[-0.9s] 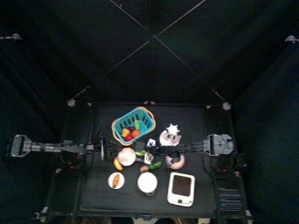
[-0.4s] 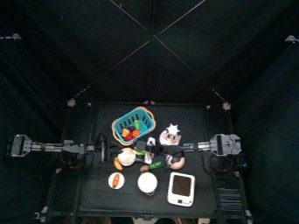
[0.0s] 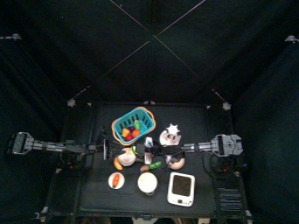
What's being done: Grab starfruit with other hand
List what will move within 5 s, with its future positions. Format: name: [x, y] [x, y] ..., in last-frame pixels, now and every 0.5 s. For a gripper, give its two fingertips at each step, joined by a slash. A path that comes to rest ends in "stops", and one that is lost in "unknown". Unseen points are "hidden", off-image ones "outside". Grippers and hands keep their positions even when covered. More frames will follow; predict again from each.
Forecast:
robot's left gripper: [124, 146]/[124, 152] [126, 147]/[128, 152] [130, 146]/[133, 151] [132, 150]/[133, 155] [132, 148]/[132, 153] [132, 147]/[133, 152] [133, 147]/[133, 151] [132, 147]/[133, 151] [132, 148]/[133, 151] stops

